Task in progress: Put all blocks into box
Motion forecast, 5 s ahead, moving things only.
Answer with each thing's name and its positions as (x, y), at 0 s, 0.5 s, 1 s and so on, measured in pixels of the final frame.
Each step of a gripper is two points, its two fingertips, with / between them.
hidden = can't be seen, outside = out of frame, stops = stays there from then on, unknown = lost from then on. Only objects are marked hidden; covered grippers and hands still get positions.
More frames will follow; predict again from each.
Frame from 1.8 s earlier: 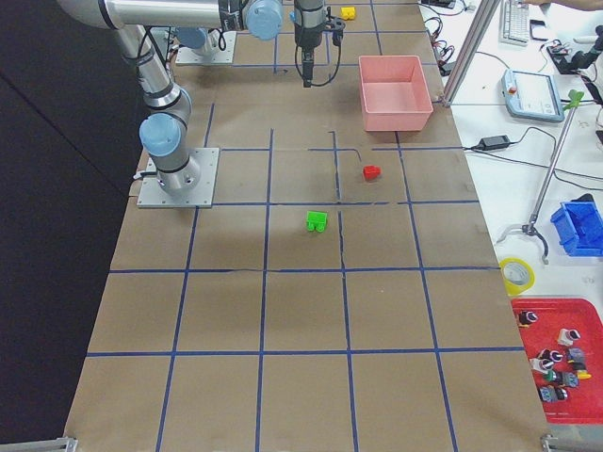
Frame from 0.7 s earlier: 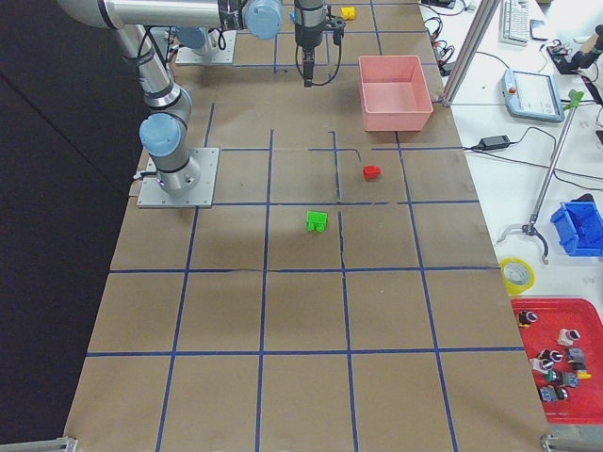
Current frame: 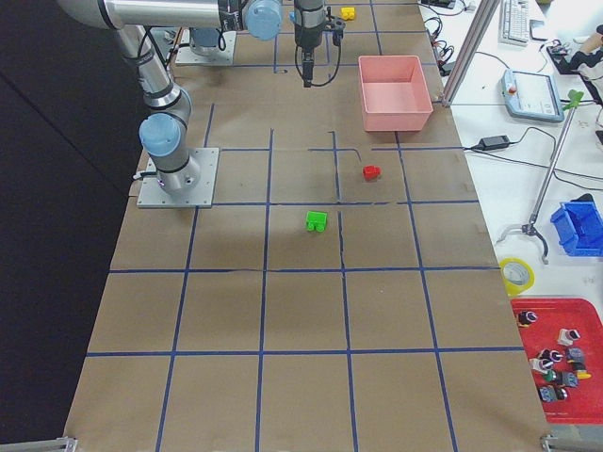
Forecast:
robot's left gripper: outside outside outside outside outside/(302, 0) (302, 3)/(310, 10) (305, 10)/(313, 17) (304, 13)/(311, 20) (302, 16)/(309, 22) (302, 16)/(308, 21) (306, 9)/(311, 14)
robot's right gripper: (309, 68)/(308, 87) (317, 82)/(318, 102) (322, 113)/(327, 136) (328, 158)/(331, 183) (338, 199)/(338, 225) (332, 203)/(330, 227) (322, 201)/(319, 225) (320, 204)/(317, 227) (321, 208)/(318, 232) (318, 210)/(315, 232) (316, 213)/(314, 231)

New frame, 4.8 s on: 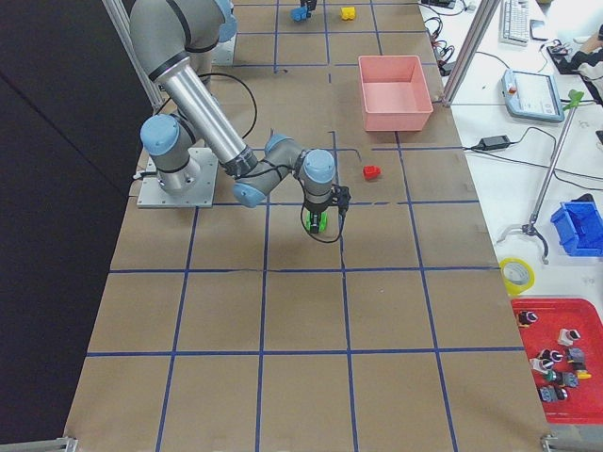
green block: (317, 221) (327, 209) (337, 197) (348, 185) (368, 149) (389, 114) (402, 83) (399, 67) (396, 58) (390, 68) (384, 87)
blue block: (301, 13) hidden hidden hidden hidden hidden hidden (396, 89) stops
robot's left gripper: (304, 13)/(309, 19) outside outside outside (385, 18)/(388, 25) (389, 53)/(392, 61) (393, 53)/(400, 64) (396, 32)/(403, 42) outside/(398, 4) outside outside
robot's right gripper: (316, 211)/(314, 232) (316, 215)/(315, 230) (317, 212)/(317, 228) (348, 180)/(350, 196) (377, 136)/(379, 152) (394, 102)/(393, 120) (402, 77)/(400, 94) (399, 59)/(396, 76) (396, 51)/(393, 67) (394, 51)/(391, 67) (392, 51)/(387, 73)

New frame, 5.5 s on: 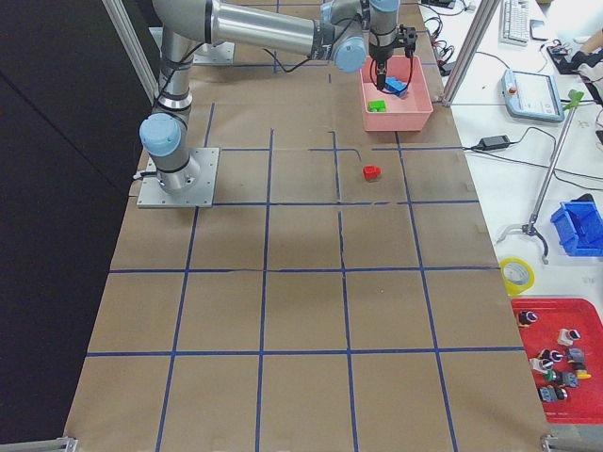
red block: (371, 172) (371, 172) (371, 172) (371, 172) (372, 171) (373, 170) (377, 153) (378, 130) (376, 94) (381, 83) (391, 83)
yellow block: hidden hidden hidden (348, 13) (347, 13) (347, 12) hidden hidden (392, 16) (386, 41) (376, 78)
robot's left gripper: outside outside/(349, 9) (348, 8)/(350, 17) (347, 10)/(350, 18) (348, 14)/(351, 21) (349, 13)/(350, 19) (353, 0)/(355, 5) outside (385, 13)/(391, 18) (389, 42)/(398, 48) (391, 52)/(405, 58)
robot's right gripper: (381, 67)/(381, 89) (370, 109)/(373, 129) (369, 136)/(371, 154) (370, 153)/(374, 172) (368, 160)/(372, 178) (367, 167)/(369, 175) (371, 162)/(373, 169) (371, 129)/(372, 136) (370, 85)/(370, 94) (374, 74)/(373, 83) (392, 68)/(392, 78)

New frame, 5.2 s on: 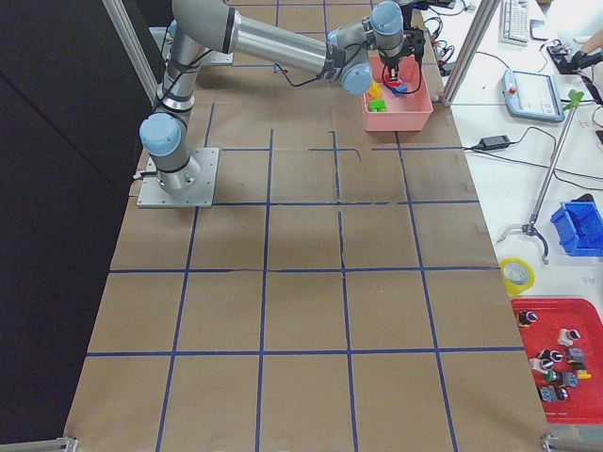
red block: (394, 83) (397, 94) (399, 105) (401, 113) stops
robot's left gripper: (392, 50)/(408, 56) (394, 31)/(409, 36) (386, 1)/(395, 8) outside outside outside outside outside outside outside outside
robot's right gripper: (395, 67)/(395, 80) (395, 62)/(396, 86) (385, 72)/(387, 95) (349, 81)/(351, 101) (318, 73)/(318, 92) (308, 60)/(308, 79) (306, 59)/(307, 77) (306, 61)/(307, 79) stops

